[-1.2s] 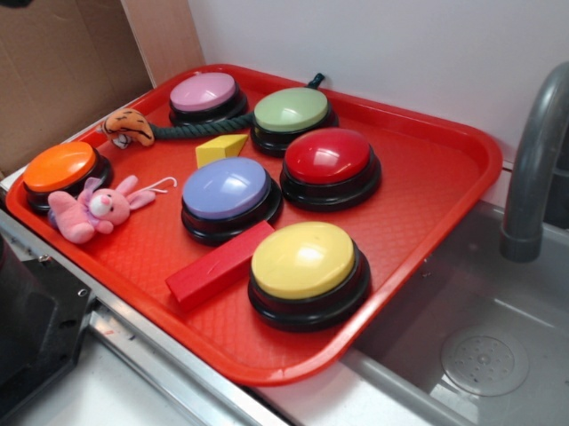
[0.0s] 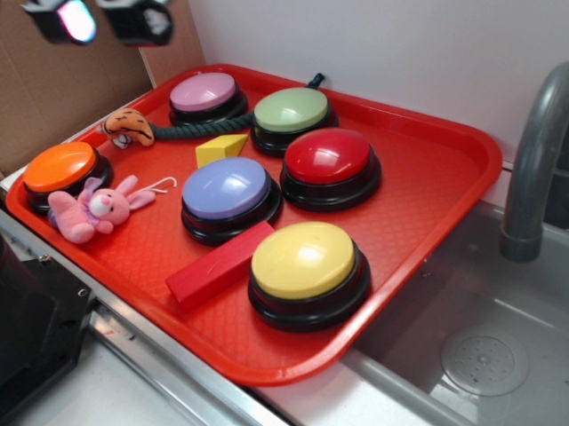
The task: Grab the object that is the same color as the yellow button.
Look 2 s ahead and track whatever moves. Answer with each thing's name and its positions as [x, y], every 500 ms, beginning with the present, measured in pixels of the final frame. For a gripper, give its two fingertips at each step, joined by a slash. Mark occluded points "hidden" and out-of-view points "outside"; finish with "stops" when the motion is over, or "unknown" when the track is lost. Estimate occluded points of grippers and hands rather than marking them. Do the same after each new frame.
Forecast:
robot's right gripper: [95, 53]/[157, 51] [161, 99]/[221, 93] [179, 132]/[237, 124] [187, 161]/[242, 153] [202, 165]/[244, 159]

